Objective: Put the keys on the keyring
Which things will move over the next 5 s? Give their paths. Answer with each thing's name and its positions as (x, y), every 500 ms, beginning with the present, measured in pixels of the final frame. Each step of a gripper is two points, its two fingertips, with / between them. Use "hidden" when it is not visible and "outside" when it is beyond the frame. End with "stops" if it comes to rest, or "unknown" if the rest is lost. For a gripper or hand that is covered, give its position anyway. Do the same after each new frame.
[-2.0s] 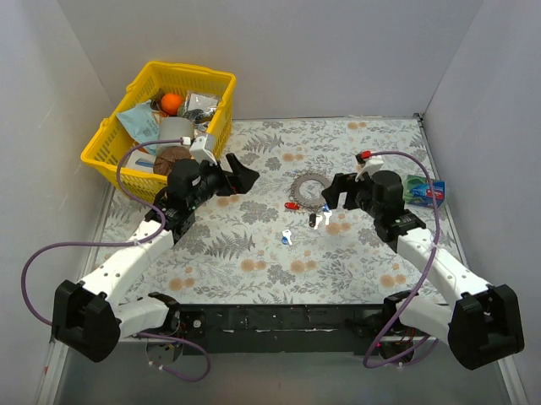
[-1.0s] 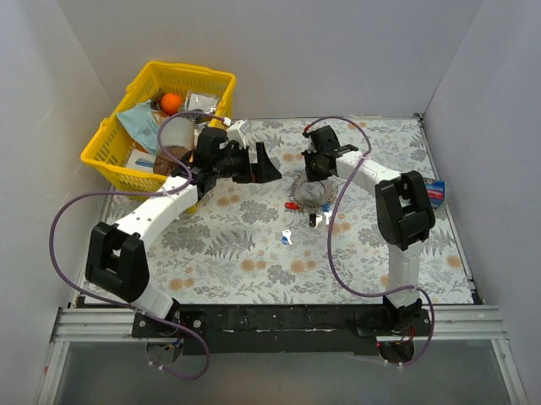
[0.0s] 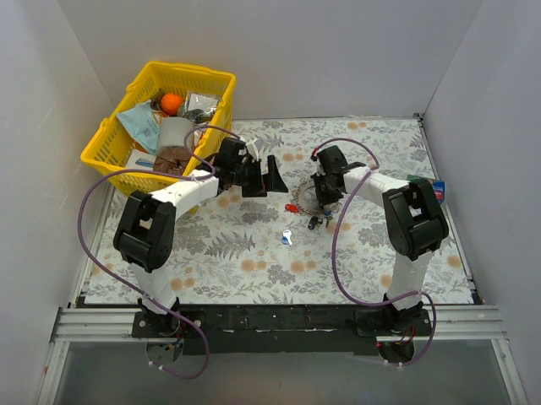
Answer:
large metal keyring with keys: (314, 197) (316, 199) (314, 202) (311, 210) (309, 213) stops
robot's left gripper: (267, 195)/(288, 190) (270, 191)/(292, 188) (271, 196)/(293, 194) (271, 197)/(293, 194) (273, 191)/(295, 188) (263, 165)/(281, 157) (265, 153)/(285, 148) (291, 182)/(315, 185) (288, 181)/(312, 185) (273, 187)/(296, 188) (277, 190)/(298, 190)
robot's right gripper: (320, 205)/(320, 205) (313, 195)/(313, 195) (311, 201)/(311, 201) (307, 219)/(307, 219) (312, 185)/(318, 184) (318, 182)/(336, 181) (323, 192)/(342, 189) (320, 203)/(339, 199) (313, 214)/(332, 207) (316, 219)/(335, 214) (329, 220)/(344, 221)

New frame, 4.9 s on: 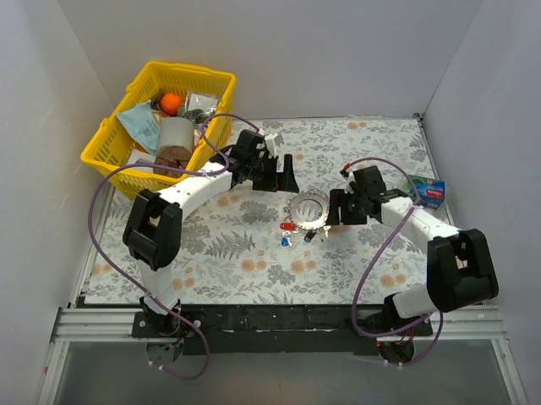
robot's left gripper: (276, 190)/(298, 190) (277, 191)/(299, 191) (283, 194)/(304, 194) (284, 195)/(305, 196) stops
robot's right gripper: (326, 223)/(342, 223) (331, 216)/(341, 218) (331, 212)/(341, 215) (334, 219)/(342, 222) (336, 222)/(342, 224) (333, 220)/(338, 221) (333, 217)/(336, 218) (333, 217)/(333, 217) (332, 214)/(332, 214) (325, 208)/(325, 208) (325, 204)/(330, 204)

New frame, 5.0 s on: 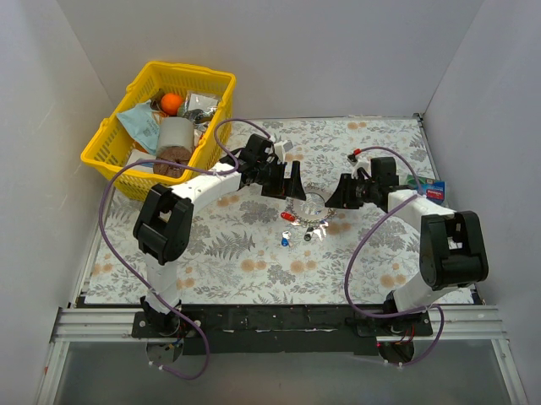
robot's right gripper: (325, 204)/(330, 204) (327, 205)/(339, 205) (311, 217)/(320, 213) (315, 220)/(319, 218) (316, 222)/(318, 221) (320, 219)/(320, 219) (311, 211)/(311, 211) (312, 211)/(312, 211) (310, 206)/(317, 204) (330, 205)/(337, 205) (329, 207)/(335, 208)

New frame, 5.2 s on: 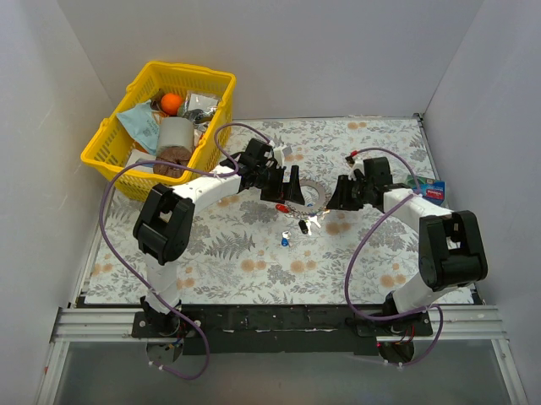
large metal keyring with keys: (307, 201) (307, 201) (307, 201) (307, 201) (307, 201) (307, 201) (307, 197) (304, 189) (300, 182) (297, 174) (288, 177)
robot's left gripper: (285, 203)/(305, 203) (285, 204)/(304, 204) (283, 206)/(303, 207) (283, 207)/(302, 207) (283, 207)/(302, 207) (283, 207)/(302, 207) (281, 206)/(301, 206) (279, 190)/(300, 192) (270, 165)/(295, 167) (259, 139)/(284, 142) (259, 142)/(278, 145)
robot's right gripper: (326, 206)/(332, 207) (310, 210)/(317, 208) (310, 210)/(315, 208) (311, 208)/(311, 208) (313, 210)/(316, 209) (315, 210)/(315, 210) (315, 201)/(315, 201) (309, 186)/(309, 186) (304, 163)/(304, 163) (301, 150)/(301, 150) (293, 147)/(293, 147)

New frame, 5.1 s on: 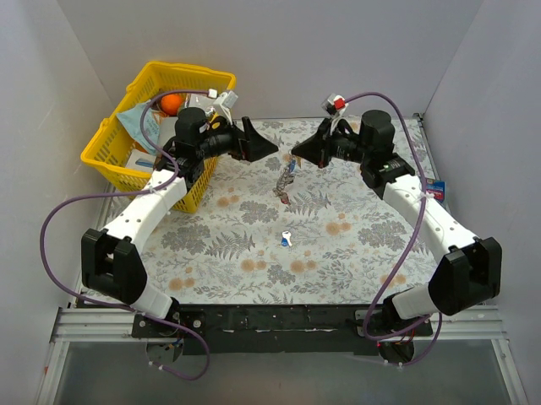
robot's left gripper: (263, 143)/(278, 147) (274, 145)/(279, 149) (277, 147)/(279, 149) (284, 148)/(286, 150) (285, 149)/(287, 151) (284, 146)/(287, 150) (281, 143)/(285, 148) (281, 146)/(284, 154) (285, 150)/(287, 162) (289, 155)/(289, 160) (291, 155)/(292, 159)

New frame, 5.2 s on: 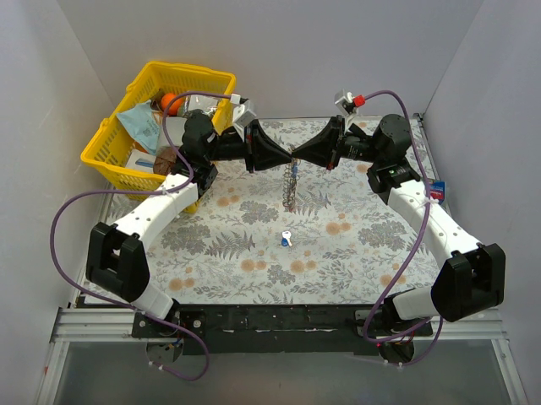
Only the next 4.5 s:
large metal keyring with keys: (291, 179) (292, 178) (292, 179) (292, 179) (292, 180) (295, 178) (289, 180) (285, 177) (283, 180) (288, 193)
robot's left gripper: (292, 156)/(292, 159) (292, 156)/(293, 158) (292, 153)/(293, 157) (292, 154)/(293, 158) (294, 155)/(294, 156) (295, 156)/(295, 157) (291, 158)/(291, 160) (284, 154)/(284, 156) (283, 161)/(284, 163) (289, 174)/(289, 176)
robot's right gripper: (292, 152)/(292, 152) (292, 152)/(292, 152) (292, 152)/(292, 152) (292, 152)/(292, 152) (293, 152)/(293, 152) (296, 157)/(300, 136) (309, 153)/(314, 134) (309, 154)/(315, 135) (308, 157)/(314, 138) (289, 167)/(292, 152)

